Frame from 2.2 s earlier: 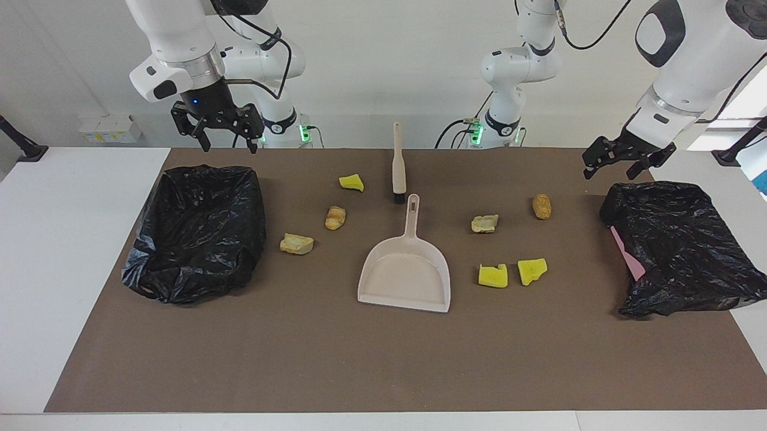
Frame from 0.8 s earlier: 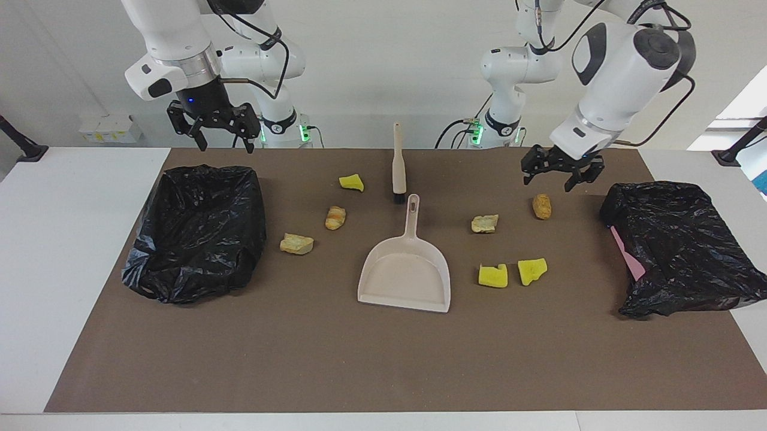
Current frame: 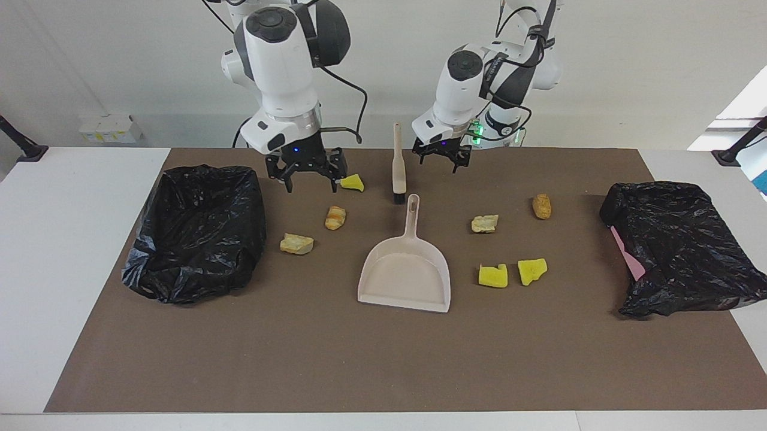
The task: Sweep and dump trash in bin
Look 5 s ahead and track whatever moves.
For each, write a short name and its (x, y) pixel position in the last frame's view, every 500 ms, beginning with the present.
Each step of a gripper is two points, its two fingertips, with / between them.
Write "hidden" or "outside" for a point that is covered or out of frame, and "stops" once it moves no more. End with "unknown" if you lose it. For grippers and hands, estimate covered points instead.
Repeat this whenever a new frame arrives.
beige dustpan: (405, 265) (405, 265) (405, 265) (405, 265) (405, 265) (407, 265) (408, 265) (406, 262) (407, 253) (403, 246) (399, 240)
beige hand brush: (399, 164) (399, 164) (399, 164) hidden hidden hidden (452, 177) (501, 188) (548, 188) (559, 184) (523, 198)
brown oval bread roll: (542, 206) (542, 206) (542, 206) (542, 206) (542, 206) (542, 206) (542, 206) (542, 206) (542, 206) (542, 206) (514, 219)
robot's left gripper: (420, 162)/(451, 170) (387, 149)/(414, 156) (383, 144)/(408, 151) (392, 150)/(400, 152) (394, 150)/(402, 152) (420, 150)/(428, 150) (443, 160)/(450, 160) (483, 173)/(491, 171) (535, 174)/(542, 170) (540, 167)/(546, 164) (500, 181)/(507, 179)
robot's right gripper: (293, 190)/(334, 190) (361, 202)/(398, 201) (385, 217)/(419, 215) (395, 223)/(427, 222) (396, 224)/(421, 224) (402, 226)/(413, 226) (398, 225)/(409, 224) (371, 223)/(382, 218) (357, 230)/(363, 221) (356, 234)/(357, 225) (356, 235)/(357, 226)

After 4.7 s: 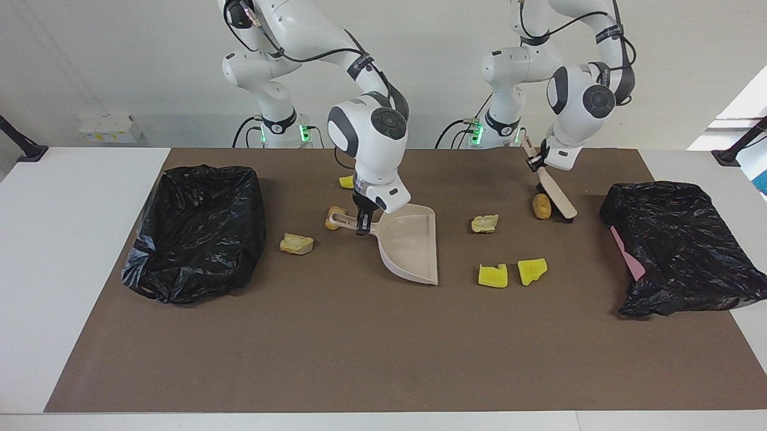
beige hand brush: (550, 183) (504, 207) (464, 221) (451, 226) (471, 233) (541, 250) (552, 260) (506, 257) (458, 242) (431, 226) (457, 225)
pale bread chunk: (484, 223) (465, 233) (437, 243) (407, 244) (398, 244) (397, 244) (397, 244) (397, 243) (396, 243) (389, 233) (387, 233)
brown oval bread roll: (542, 206) (496, 227) (455, 241) (426, 239) (417, 238) (416, 237) (416, 237) (416, 237) (416, 236) (406, 218) (403, 218)
yellow sponge block: (493, 275) (493, 275) (493, 275) (493, 275) (493, 275) (493, 275) (493, 275) (466, 282) (435, 281) (413, 265) (413, 263)
yellow sponge wedge: (532, 271) (532, 271) (532, 271) (532, 271) (532, 271) (532, 271) (524, 271) (485, 269) (433, 252) (414, 231) (416, 235)
robot's left gripper: (525, 172)/(532, 169) (485, 191)/(492, 188) (441, 205)/(449, 204) (430, 202)/(439, 204) (489, 216)/(498, 216) (554, 231)/(563, 231) (528, 239)/(537, 240) (474, 229)/(483, 231) (436, 208)/(444, 212) (432, 201)/(439, 204) (468, 202)/(476, 205)

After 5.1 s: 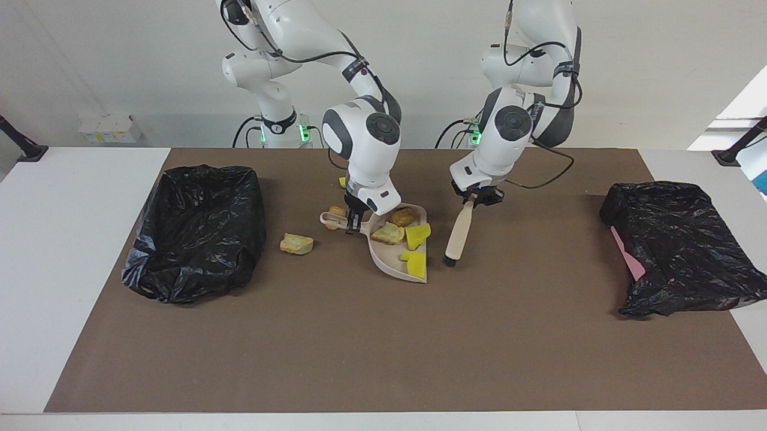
beige dustpan: (391, 239) (381, 240) (303, 224) (258, 216) (193, 211) (173, 204) (173, 200) (158, 190) (149, 179) (149, 173) (183, 192)
beige hand brush: (461, 225) (470, 222) (458, 194) (447, 182) (439, 181) stops
pale bread chunk: (387, 233) (377, 233) (300, 218) (256, 210) (193, 206) (178, 201) (194, 201) (194, 221) (190, 233) (189, 233) hidden
brown oval bread roll: (403, 218) (394, 217) (320, 198) (278, 191) (217, 190) (203, 186) (219, 187) (216, 194) (211, 198) (211, 198) hidden
yellow sponge block: (413, 263) (403, 264) (324, 250) (277, 244) (214, 238) (197, 230) (200, 225) (183, 220) (177, 215) (196, 227) hidden
yellow sponge wedge: (417, 236) (408, 236) (333, 219) (290, 213) (228, 211) (213, 207) (226, 208) (227, 202) (225, 199) (225, 199) hidden
robot's left gripper: (470, 201)/(479, 204) (470, 192)/(479, 194) (449, 169)/(457, 169) (429, 167)/(437, 167) (428, 177)/(455, 176) (458, 205)/(489, 203) (496, 228)/(529, 228) (539, 204)/(577, 205) (564, 178)/(604, 179) stops
robot's right gripper: (348, 233)/(349, 224) (312, 227)/(314, 217) (233, 215)/(236, 205) (158, 205)/(163, 194) (109, 200)/(114, 190) (123, 194)/(124, 183) (105, 186)/(107, 176) (98, 167)/(102, 156) (104, 144)/(108, 133) (100, 139)/(104, 128) (123, 151)/(129, 143)

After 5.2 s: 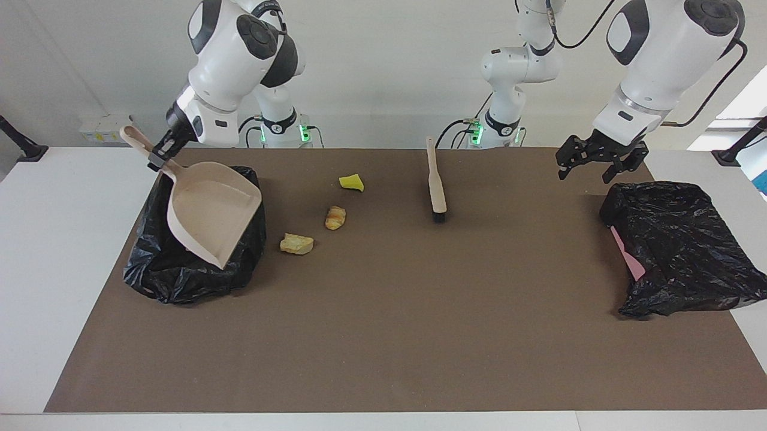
beige dustpan: (207, 206) (274, 245) (318, 271) (367, 276) (418, 279) (440, 280) stops
robot's left gripper: (564, 176)/(604, 179) (564, 176)/(605, 179) (564, 176)/(605, 179) (564, 176)/(605, 179) (564, 176)/(605, 179) (564, 176)/(605, 179) (575, 182)/(616, 184) (547, 213)/(587, 217) (475, 240)/(512, 248) (432, 235)/(466, 243) (425, 230)/(458, 237)
robot's right gripper: (150, 166)/(158, 158) (239, 204)/(249, 199) (319, 227)/(330, 225) (396, 233)/(407, 232) (428, 238)/(440, 238) (430, 237)/(442, 237) (428, 229)/(453, 229) (422, 178)/(453, 178) (424, 159)/(452, 158) (418, 155)/(443, 154) (422, 156)/(444, 155)

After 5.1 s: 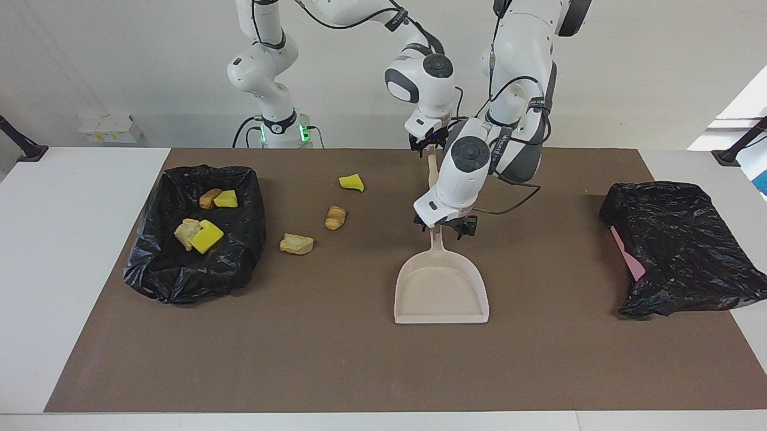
beige dustpan: (441, 279) (441, 279) (442, 280) (455, 292) (499, 289) (528, 273) (502, 241) (461, 222) (448, 216) stops
beige hand brush: (436, 181) (436, 181) (436, 181) (436, 181) (425, 179) (404, 173) (371, 166) (353, 162) (356, 166) (383, 182) (416, 201)
yellow sponge wedge: (351, 182) (351, 182) (351, 182) (351, 182) (351, 182) (351, 182) (351, 182) (350, 179) (353, 180) (384, 201) (423, 228)
robot's left gripper: (424, 229)/(456, 237) (418, 226)/(448, 233) (435, 236)/(446, 238) (468, 240)/(481, 244) (529, 239)/(541, 246) (577, 236)/(585, 247) (546, 220)/(550, 230) (501, 201)/(504, 210) (490, 199)/(493, 208) stops
robot's right gripper: (422, 156)/(444, 155) (424, 156)/(440, 156) (425, 155)/(441, 155) (427, 154)/(440, 154) (427, 156)/(435, 156) (403, 144)/(411, 146) (380, 139)/(387, 144) (372, 138)/(377, 144) (381, 146)/(386, 151) (398, 171)/(405, 175) (427, 169)/(434, 171)

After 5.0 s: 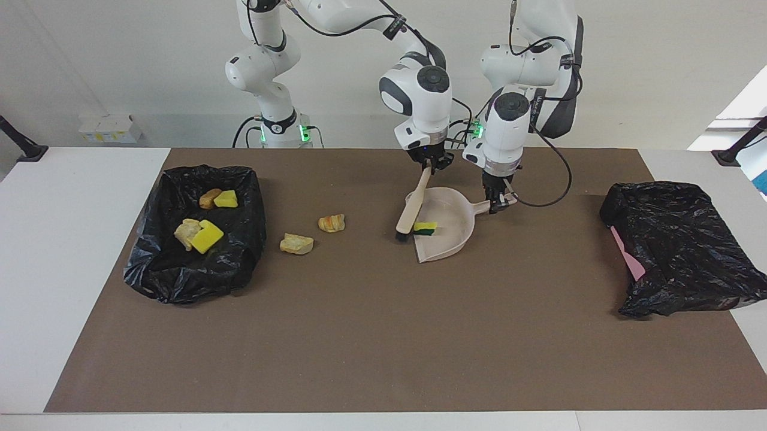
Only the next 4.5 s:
beige hand brush: (416, 201) (428, 198) (410, 204) (359, 209) (312, 218) (296, 222) (293, 220) (317, 216) (356, 210) (389, 207)
yellow sponge wedge: (423, 227) (441, 231) (443, 234) (436, 233) (431, 232) stops
small golden pastry: (332, 223) (332, 223) (332, 223) (332, 223) (332, 223) (332, 223) (332, 223) (343, 217) (361, 208) (370, 206)
pale bread chunk: (296, 244) (296, 244) (296, 244) (296, 244) (296, 244) (300, 243) (306, 240) (333, 235) (374, 228) (403, 229)
robot's right gripper: (426, 169)/(434, 172) (429, 170)/(437, 170) (403, 161)/(412, 162) (356, 162)/(365, 164) (308, 182)/(316, 185) (288, 189)/(296, 192) (281, 187)/(290, 189) (318, 177)/(326, 178) (360, 175)/(368, 176) (402, 170)/(410, 171)

